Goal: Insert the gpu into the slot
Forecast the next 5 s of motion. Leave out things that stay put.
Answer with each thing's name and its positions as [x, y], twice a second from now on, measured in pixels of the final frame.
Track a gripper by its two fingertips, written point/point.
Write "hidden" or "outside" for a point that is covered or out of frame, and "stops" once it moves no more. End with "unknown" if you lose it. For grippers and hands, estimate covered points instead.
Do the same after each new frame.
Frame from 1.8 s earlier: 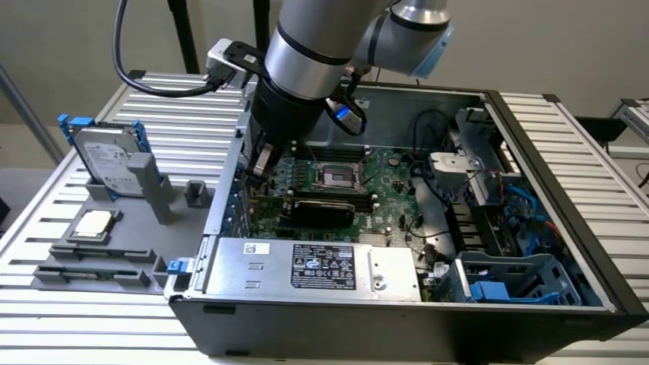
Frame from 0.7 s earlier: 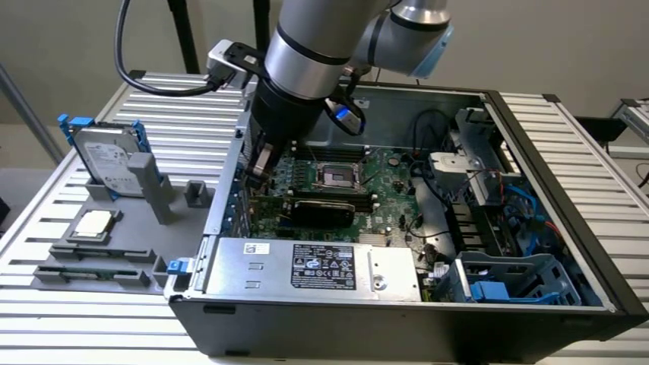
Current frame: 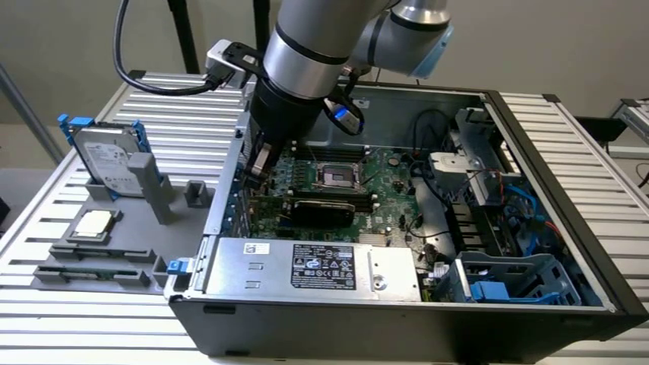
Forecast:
gripper: [253, 184]/[253, 184] [253, 183]/[253, 184] [253, 183]/[253, 183] [252, 182]/[252, 183] [252, 182]/[252, 182] [251, 182]/[250, 183] [250, 183]/[250, 183] [251, 182]/[251, 182] [257, 180]/[257, 181] [270, 183]/[270, 183] [284, 185]/[284, 185]

